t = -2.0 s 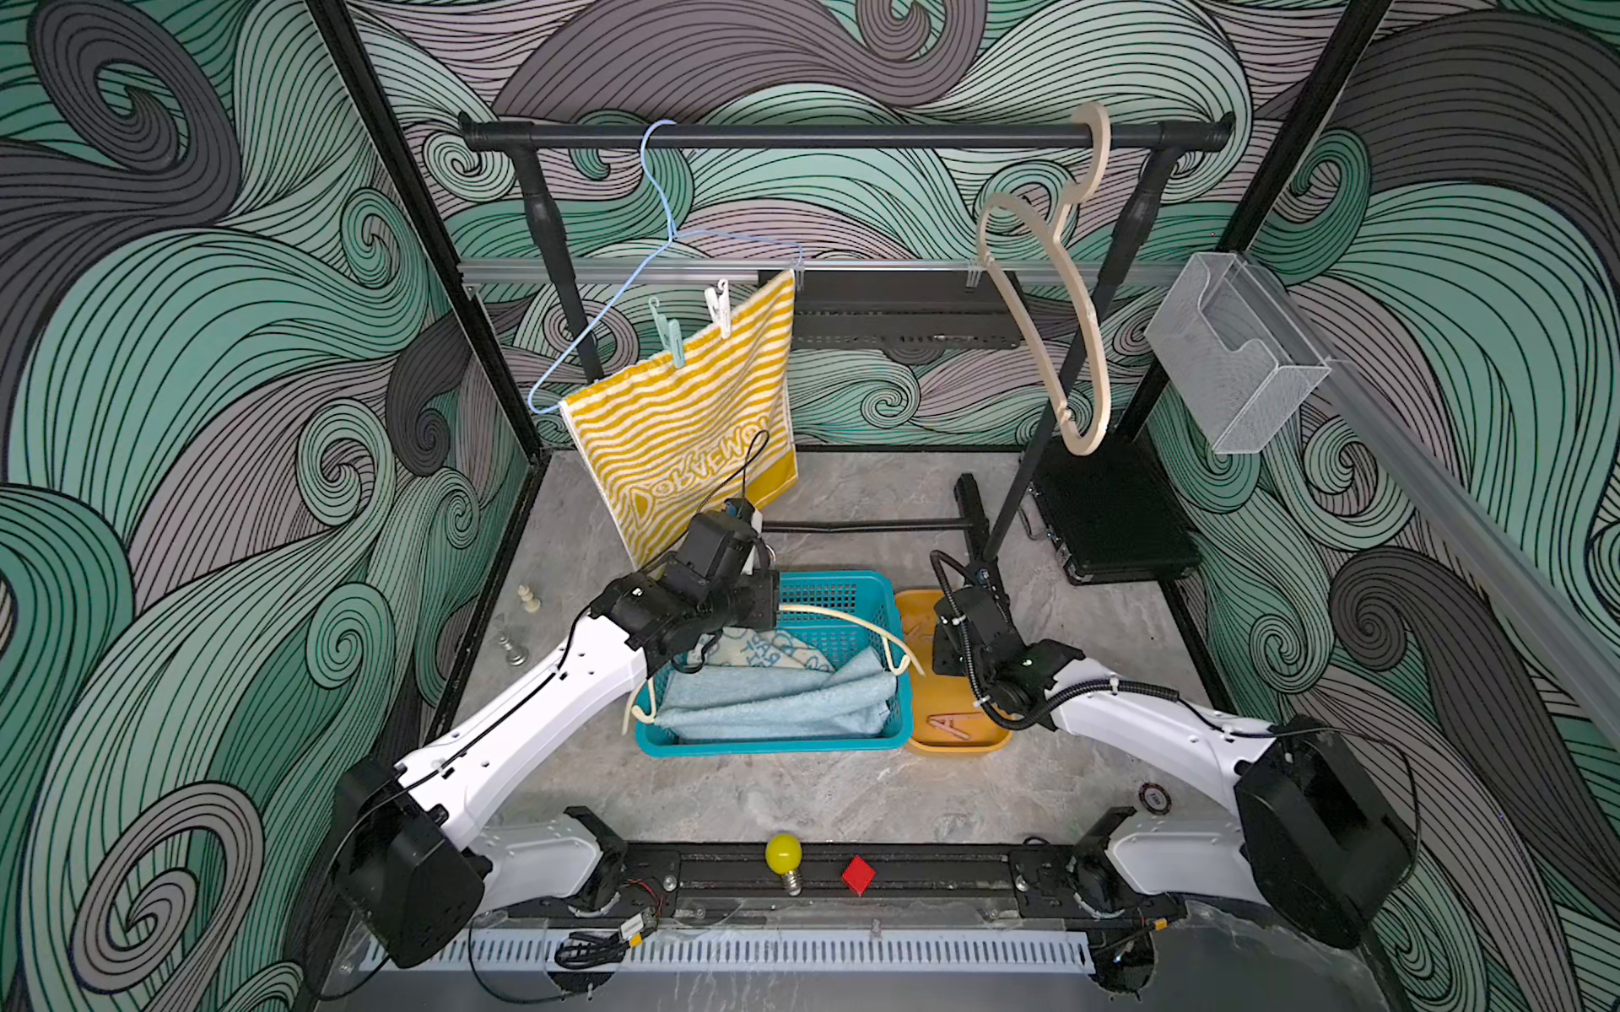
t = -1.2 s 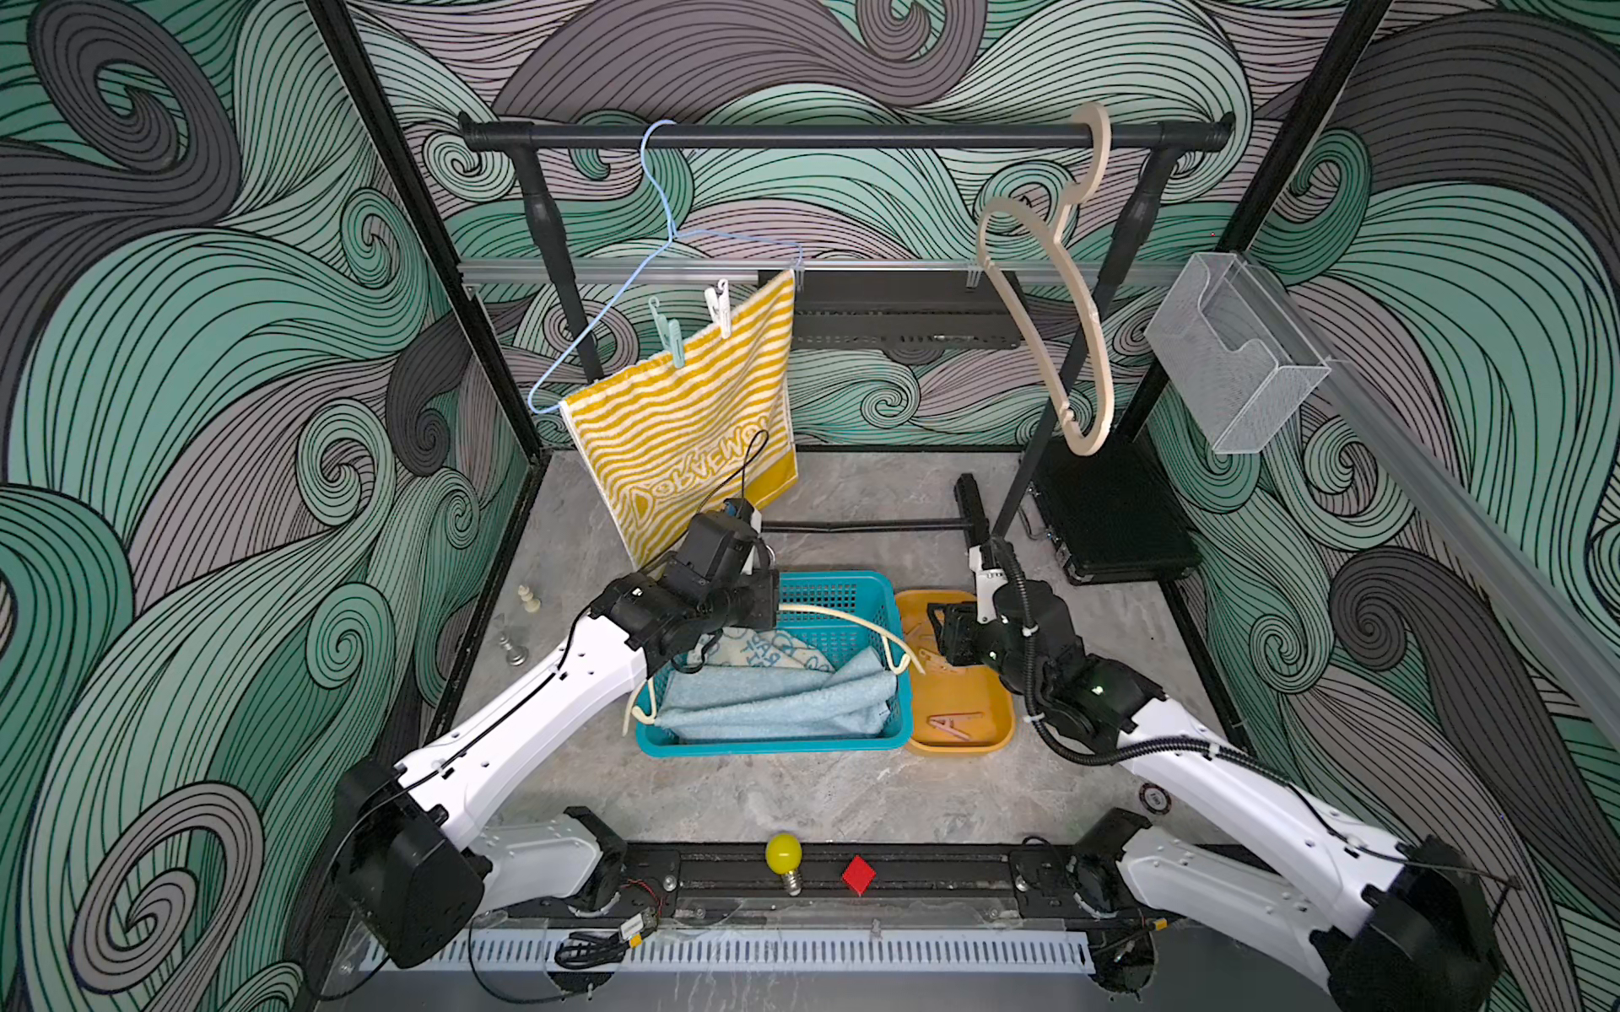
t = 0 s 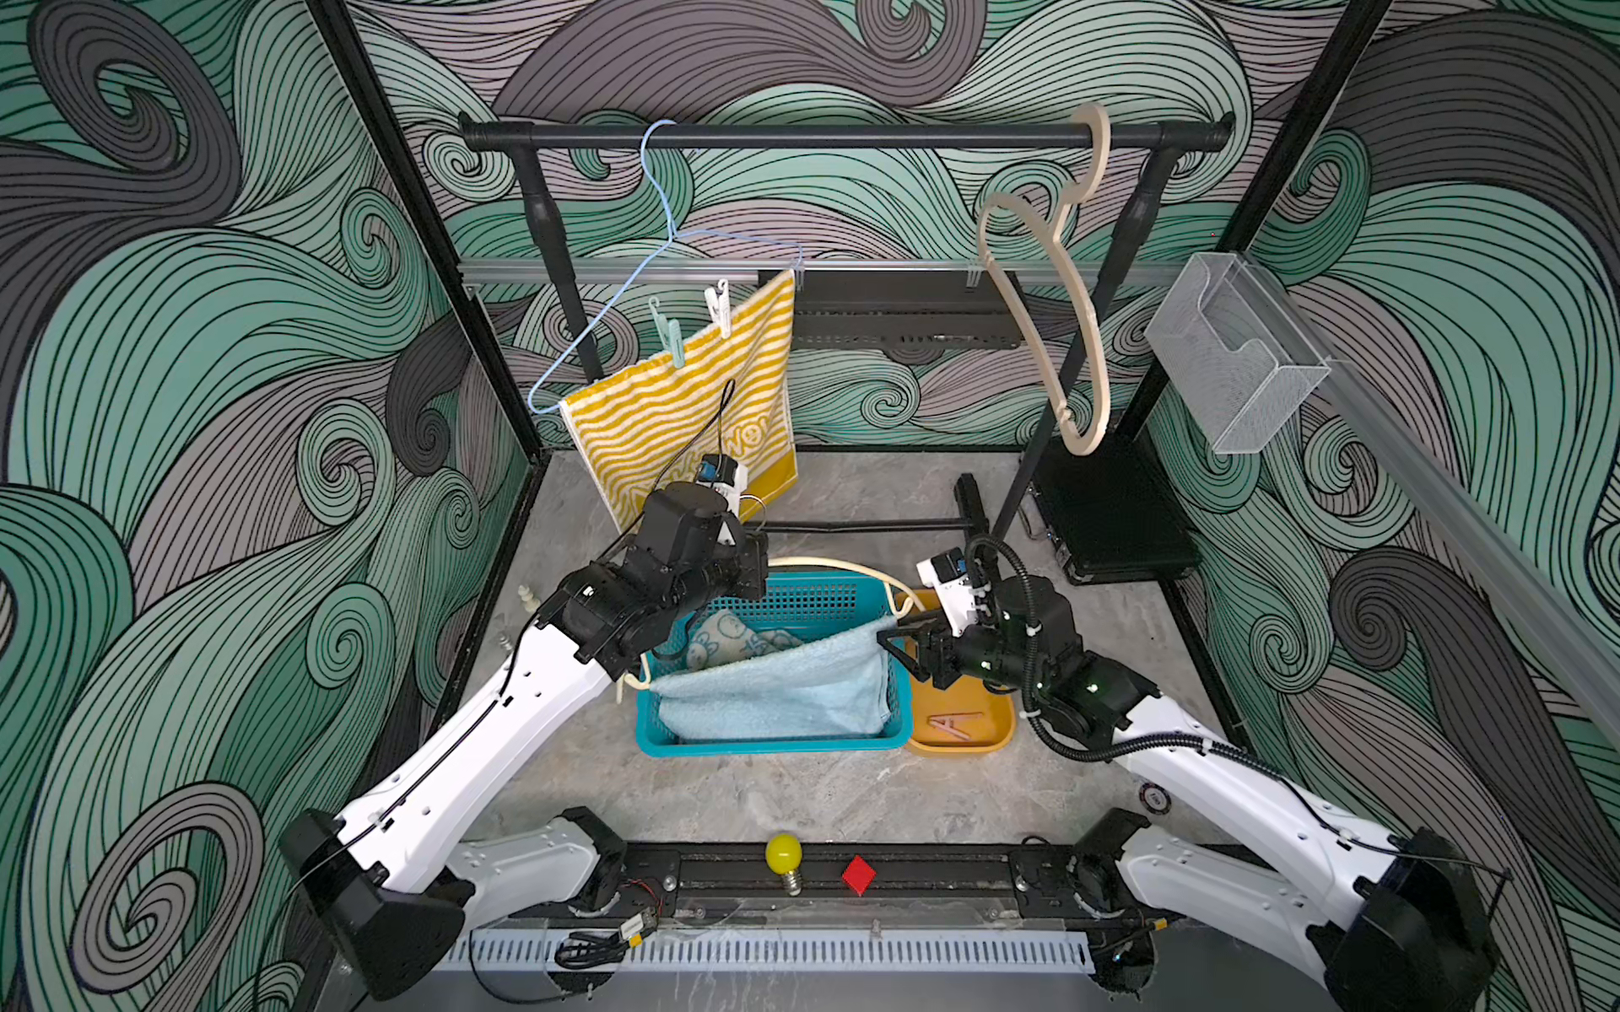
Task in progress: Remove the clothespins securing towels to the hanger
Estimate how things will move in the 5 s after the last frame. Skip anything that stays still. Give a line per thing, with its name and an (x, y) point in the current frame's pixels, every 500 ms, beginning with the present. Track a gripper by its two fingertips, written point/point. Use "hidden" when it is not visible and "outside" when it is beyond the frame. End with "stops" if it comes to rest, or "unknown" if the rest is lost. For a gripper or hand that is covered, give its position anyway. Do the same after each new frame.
light blue towel: (787, 691) (787, 691) (787, 690) (787, 688) (790, 686) (796, 682) (802, 676) (812, 665) (822, 653) (835, 646) (850, 642)
robot's left gripper: (761, 543)/(763, 543) (760, 542)/(762, 542) (760, 541)/(761, 541) (758, 540)/(760, 540) (757, 542)/(759, 542) (752, 545)/(754, 545) (749, 550)/(751, 550) (747, 549)/(748, 549) (740, 546)/(742, 546) (731, 548)/(733, 548) (719, 554)/(721, 554)
robot's right gripper: (878, 636)/(897, 624) (874, 633)/(891, 623) (879, 628)/(880, 627) (881, 632)/(882, 632) (879, 627)/(880, 626) (884, 615)/(885, 615) (889, 594)/(890, 593) (894, 576)/(895, 575) (902, 554)/(902, 553) (905, 537)/(906, 536) (921, 519)/(922, 517)

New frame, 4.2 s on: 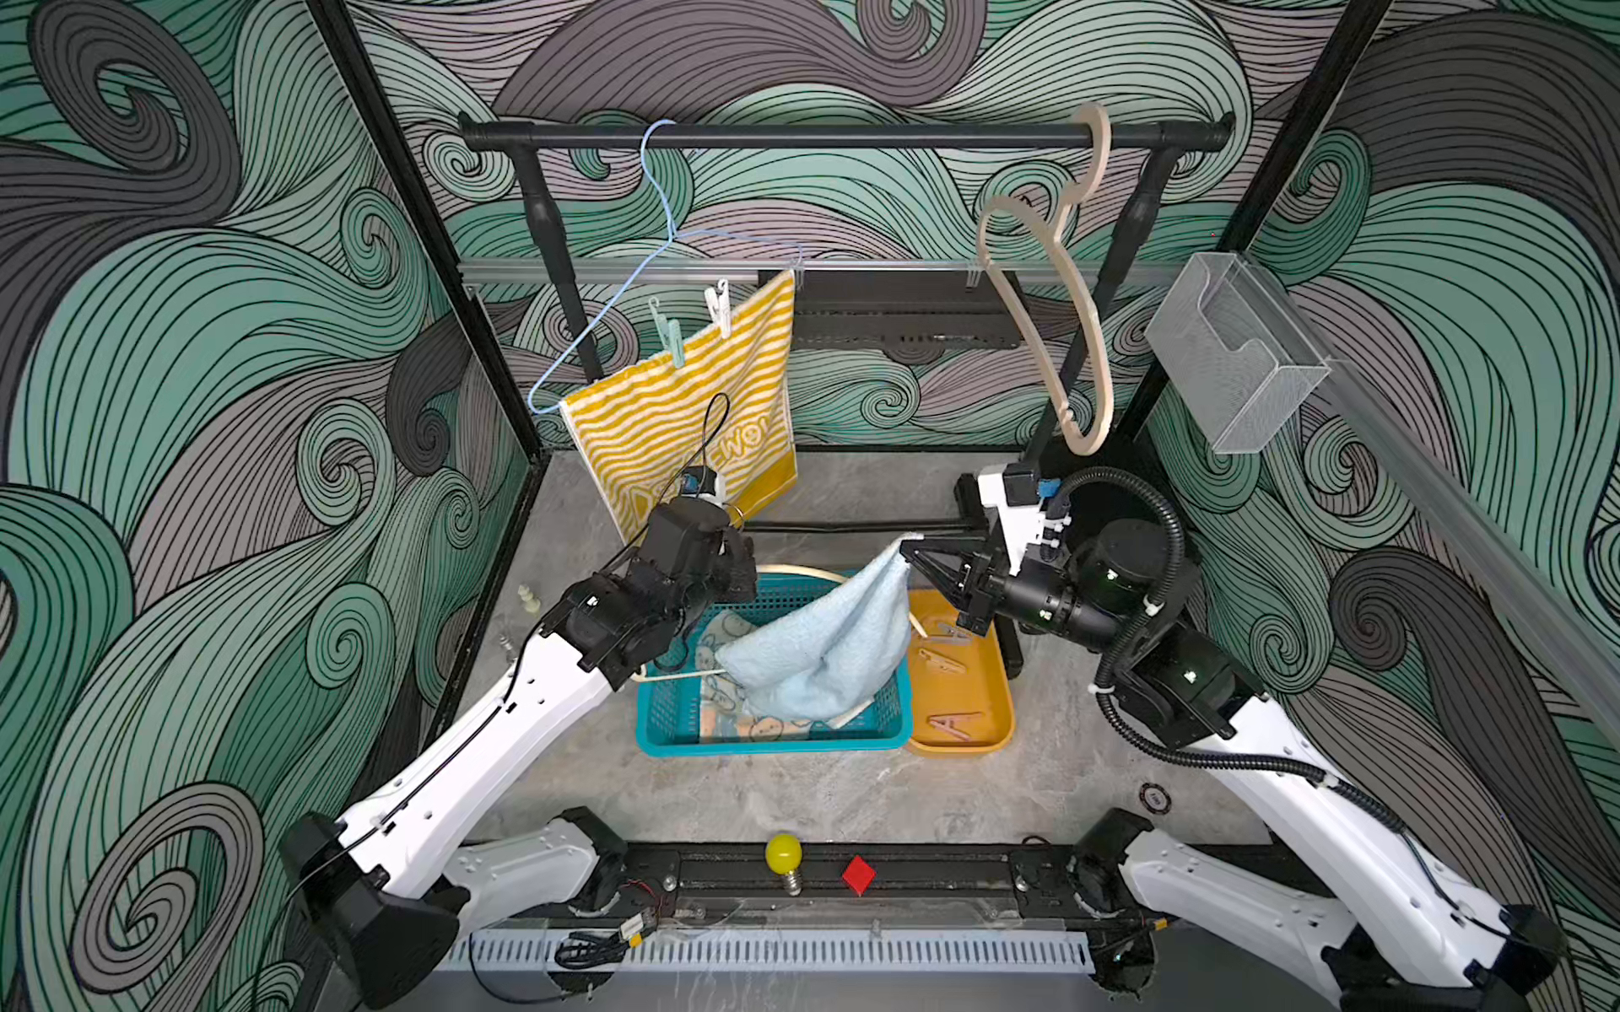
light blue towel: (828, 648) (842, 644) (857, 640) (884, 634) (931, 616) (926, 638) (907, 620) (897, 636) (861, 628) (844, 616) (821, 616)
cream hanger with metal hook: (764, 612) (759, 616) (754, 620) (749, 617) (741, 619) (738, 599) (720, 590) (692, 593) (667, 613) (645, 627) (632, 633)
robot's left gripper: (737, 549)/(739, 549) (725, 550)/(727, 550) (713, 553)/(715, 553) (699, 552)/(701, 552) (695, 557)/(697, 557) (689, 543)/(691, 543) (670, 532)/(672, 532) (626, 535)/(628, 535) (595, 560)/(597, 560) (568, 583)/(570, 583) (553, 592)/(555, 591)
robot's right gripper: (902, 544)/(902, 543) (910, 530)/(911, 529) (931, 519)/(932, 517) (963, 509)/(964, 507) (1005, 508)/(1005, 506) (989, 506)/(990, 505) (947, 494)/(948, 493) (910, 513)/(911, 511) (875, 506)/(876, 505) (838, 487)/(838, 486) (793, 491)/(794, 491)

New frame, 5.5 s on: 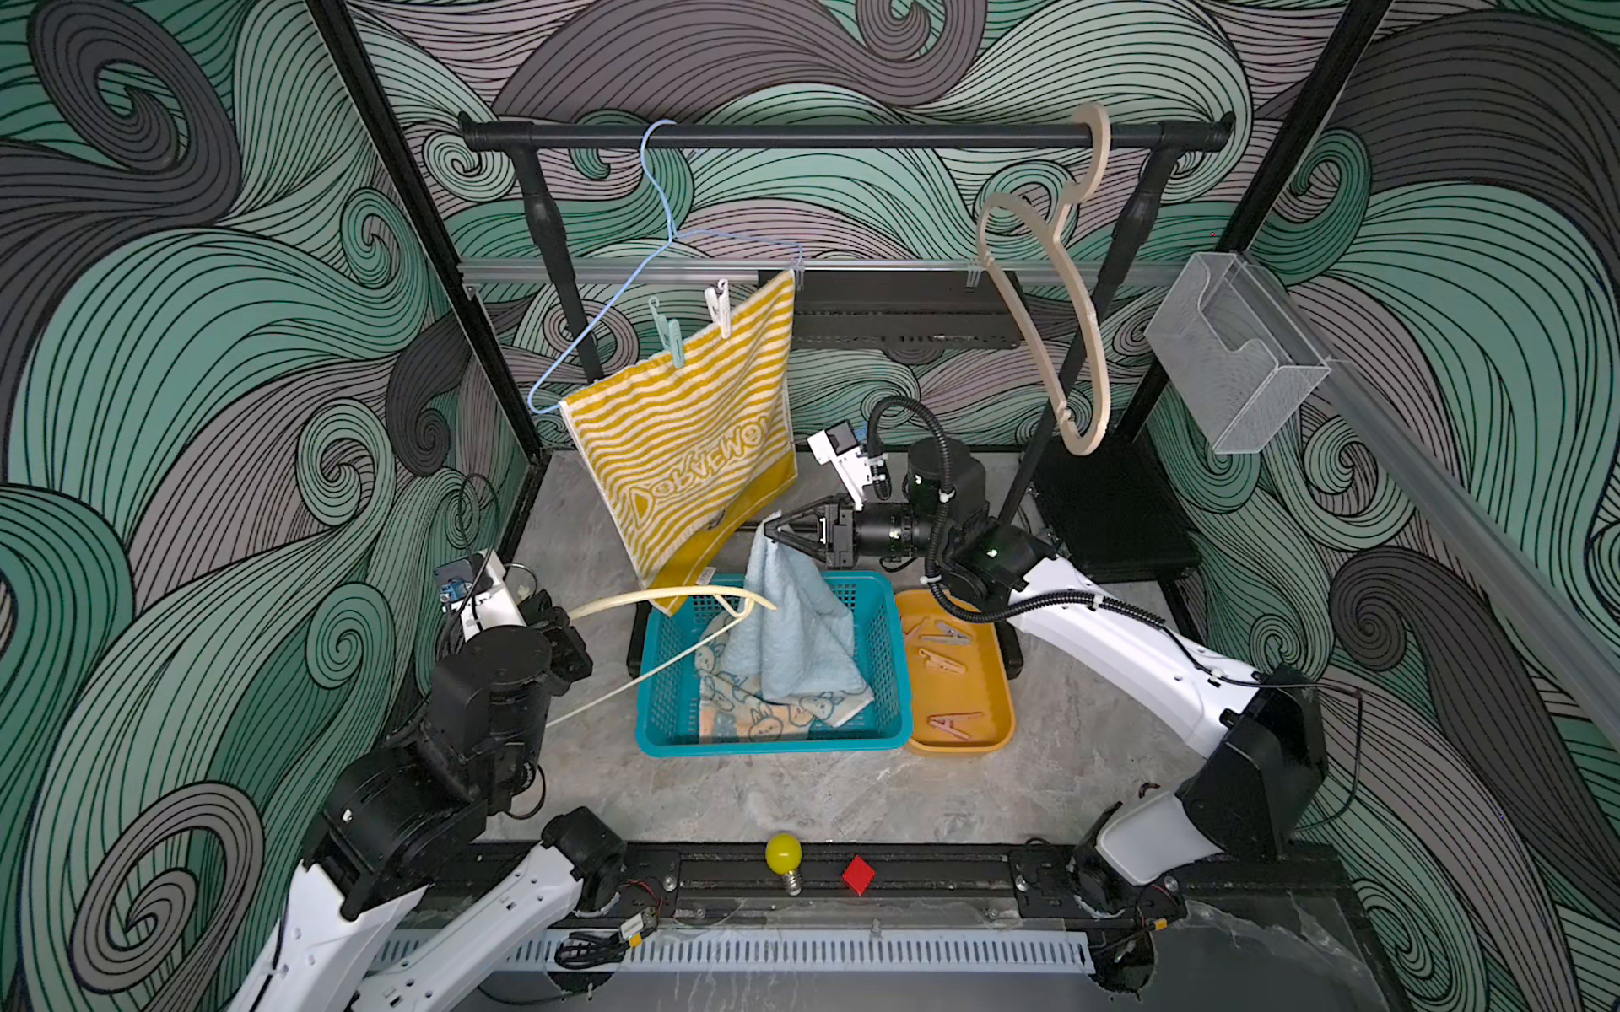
cream hanger with metal hook: (625, 638) (633, 635) (665, 635) (705, 635) (746, 635) (777, 633) (800, 626) (814, 627) (819, 625) (830, 614) (867, 557)
robot's left gripper: (545, 596)/(547, 595) (555, 593)/(558, 592) (605, 582)/(607, 581) (656, 572)/(658, 572) (720, 566)/(722, 566) (764, 554)/(766, 555) (797, 544)/(799, 545) (808, 550)/(810, 551) (815, 544)/(817, 545) (817, 541)/(819, 542) (775, 515)/(819, 527)
robot's right gripper: (765, 530)/(766, 529) (793, 623)/(794, 623) (849, 659)/(866, 654) (882, 650)/(906, 635) (879, 658)/(896, 632) (916, 698)/(932, 662) (929, 711)/(947, 674) (937, 687)/(962, 651) (924, 684)/(947, 654) (929, 660)/(932, 656) (962, 643)/(966, 639)

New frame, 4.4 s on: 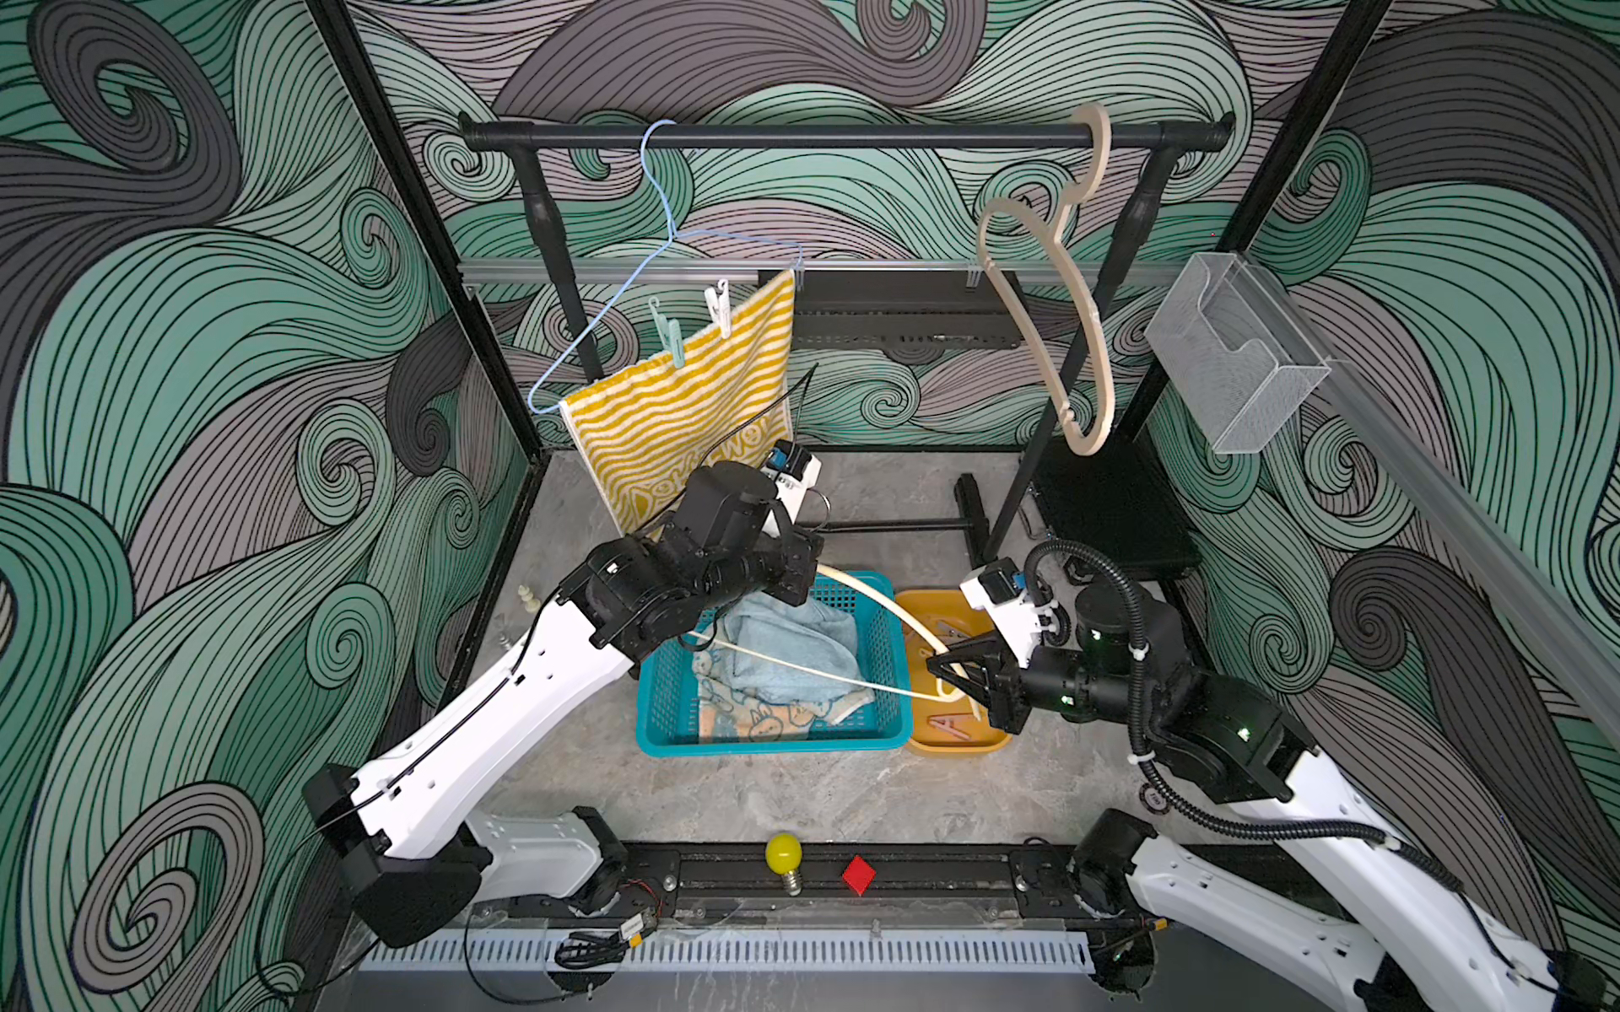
cream hanger with metal hook: (823, 625) (859, 568) (896, 511) (913, 427) (924, 356) (918, 312) (912, 297) (940, 264) (932, 262) (922, 267) (914, 272)
robot's left gripper: (816, 543)/(819, 544) (783, 518)/(825, 531) (731, 515)/(777, 526) stops
robot's right gripper: (929, 660)/(931, 658) (952, 651)/(956, 646) (995, 591)/(1000, 587) (1012, 501)/(1019, 498) (1008, 451)/(1015, 448) (1001, 414)/(1009, 411) (992, 406)/(1000, 403) (1019, 375)/(1028, 372) (990, 374)/(999, 371) (985, 359)/(994, 357) (970, 367)/(979, 365)

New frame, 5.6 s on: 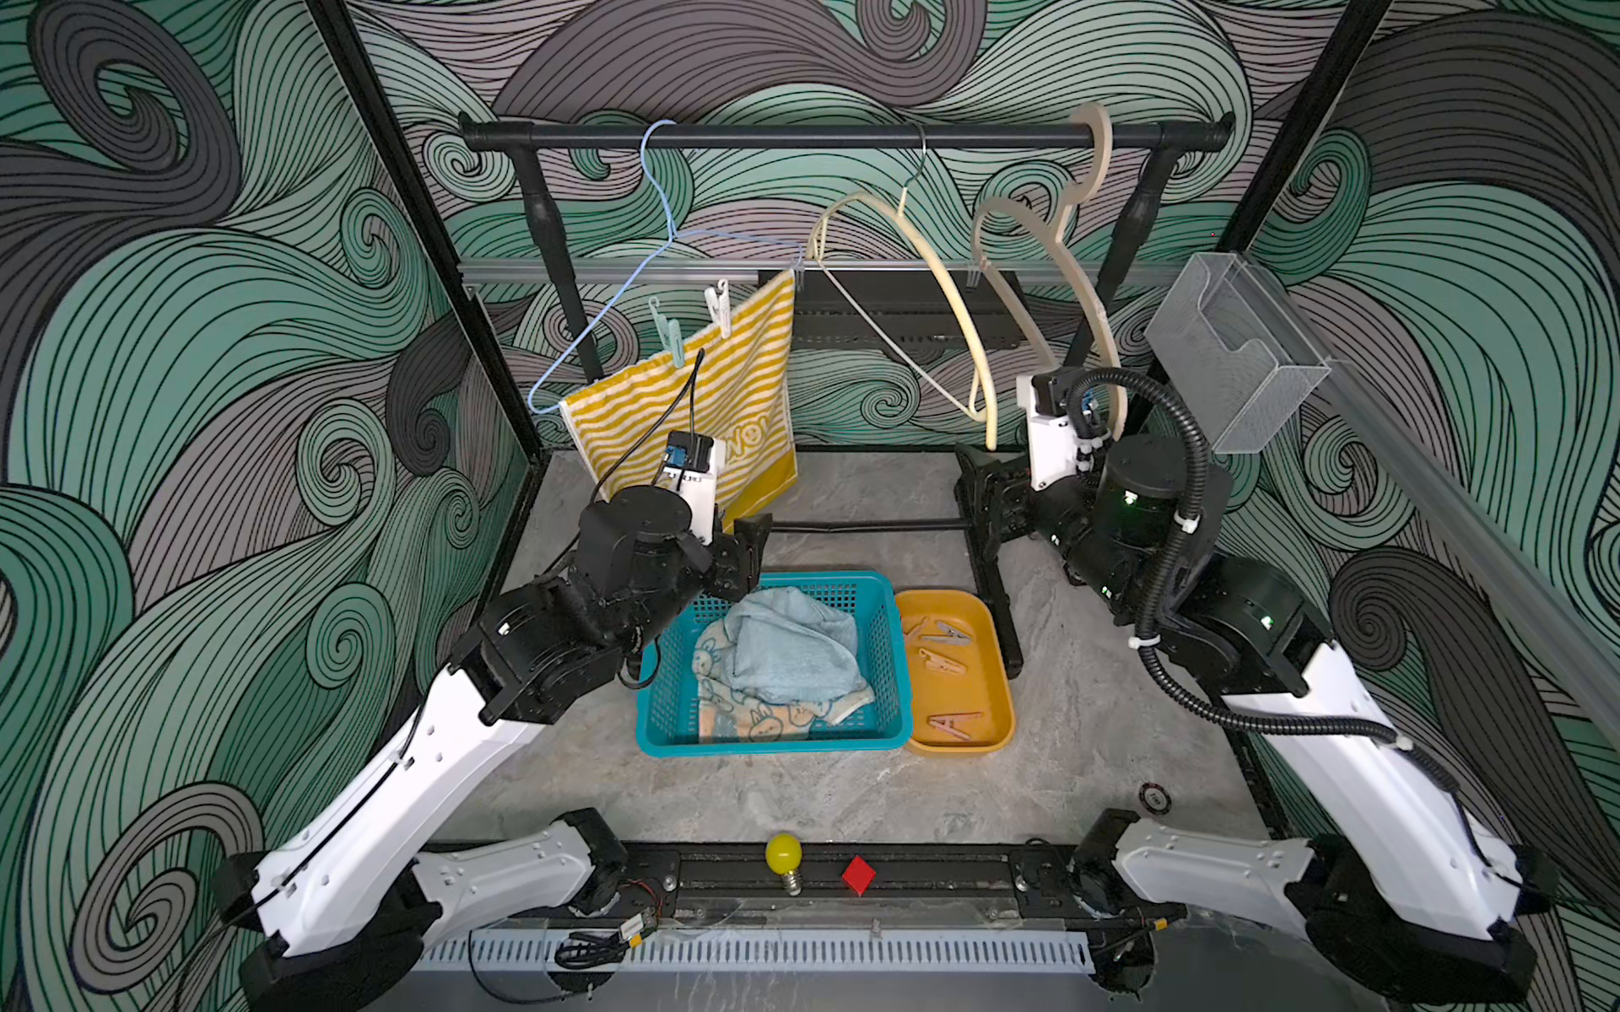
robot's left gripper: (718, 509)/(766, 520) (676, 496)/(728, 506) (583, 454)/(651, 463) (499, 385)/(596, 390) (531, 380)/(611, 379) (585, 380)/(654, 381) (552, 371)/(630, 371) (531, 364)/(608, 360) (587, 375)/(651, 372) (605, 385)/(663, 382) (607, 390)/(663, 384)
robot's right gripper: (958, 448)/(1017, 428) (926, 531)/(975, 512) (870, 561)/(908, 540) (832, 547)/(866, 526) (824, 534)/(857, 510) (821, 539)/(854, 515) (814, 543)/(847, 519) (806, 543)/(838, 520) (806, 538)/(838, 515) (779, 498)/(812, 467) (716, 489)/(753, 450)

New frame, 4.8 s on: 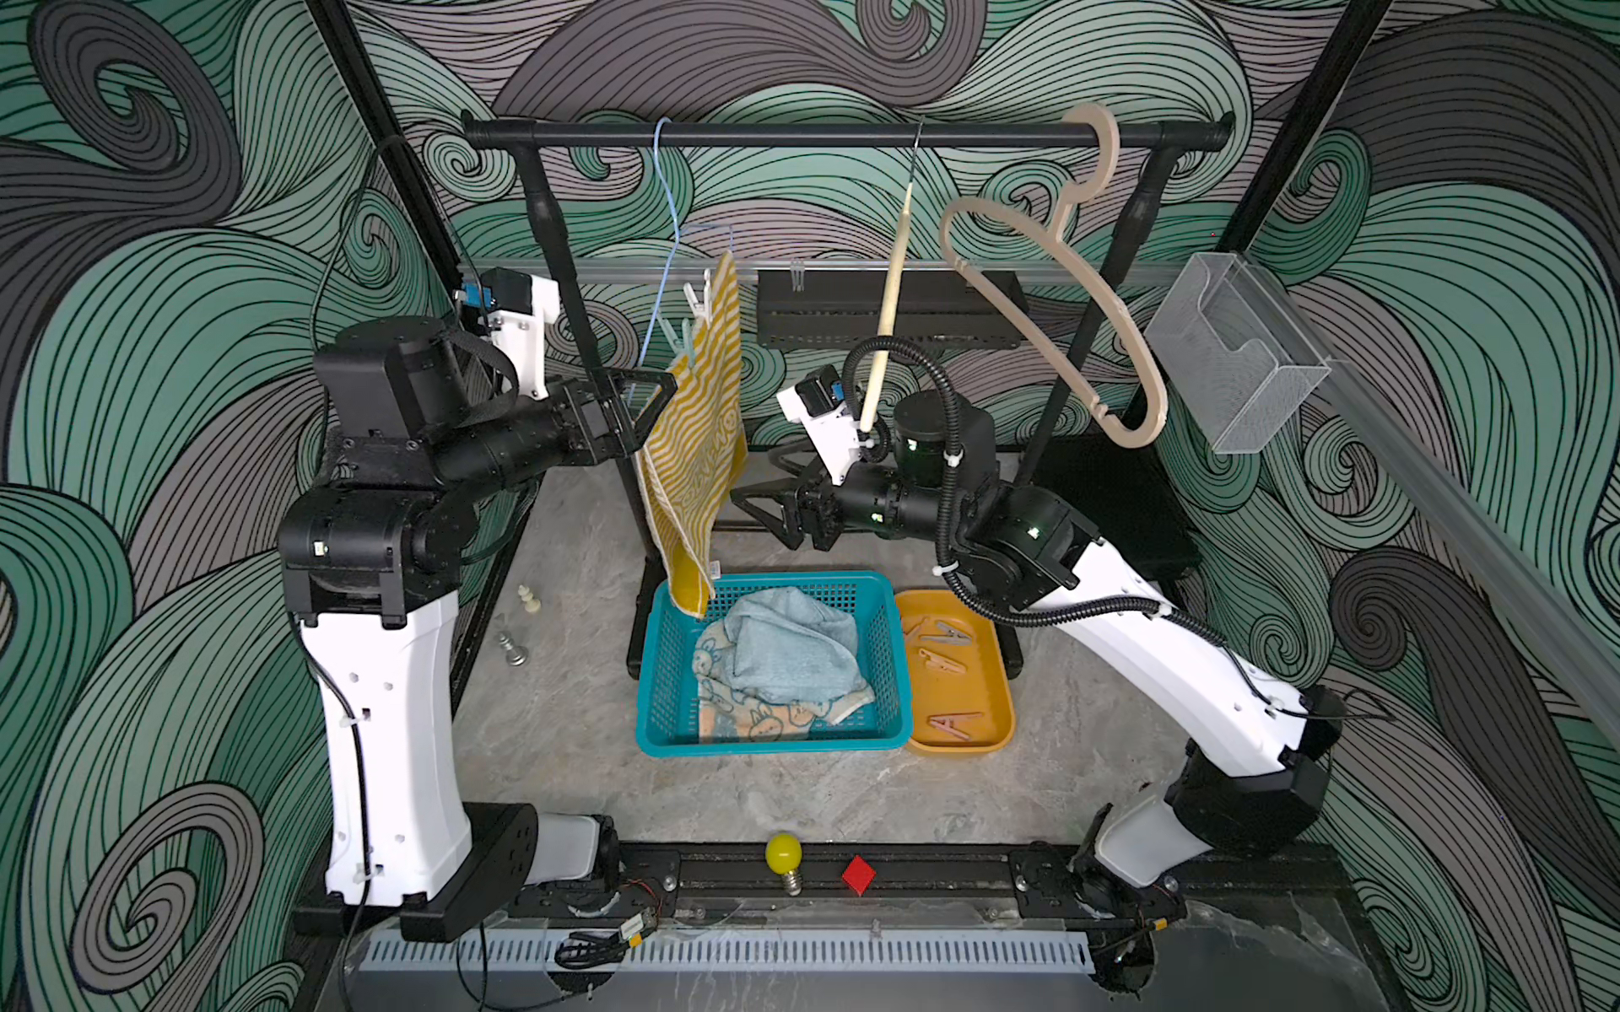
cream hanger with metal hook: (891, 291) (897, 291) (902, 291) (912, 292) stops
yellow striped towel: (694, 438) (691, 438) (690, 438) (694, 439) (698, 443) (704, 444) (710, 437) (702, 433) (695, 430) (716, 401) (736, 415)
blue wire hanger: (671, 288) (666, 287) (665, 286) (671, 287) (677, 288) (683, 288) (690, 286) (680, 284) (683, 281) (712, 234) (729, 237)
white clothespin: (699, 299) (703, 300) (708, 302) (706, 302) (688, 299) (682, 298) (682, 296) (646, 303) (651, 297) (674, 255) (686, 266)
mint green clothespin: (678, 339) (674, 338) (673, 337) (678, 339) (679, 338) (683, 336) (690, 335) (676, 341) (684, 335) (709, 297) (728, 311)
robot's left gripper: (616, 390)/(670, 384) (548, 399)/(615, 394) (592, 385)/(650, 375) (633, 385)/(684, 381) (673, 392)/(721, 392) (666, 393)/(716, 394) (613, 407)/(670, 412) (612, 419)/(669, 422) (597, 421)/(657, 424) stops
robot's right gripper: (735, 493)/(769, 457) (690, 480)/(733, 438) (672, 479)/(717, 436) (707, 469)/(753, 426) (707, 471)/(754, 428) (688, 440)/(738, 398) (694, 410)/(732, 388) (728, 393)/(735, 390) (746, 376)/(748, 375) (780, 343)/(782, 342) (820, 358)/(822, 357)

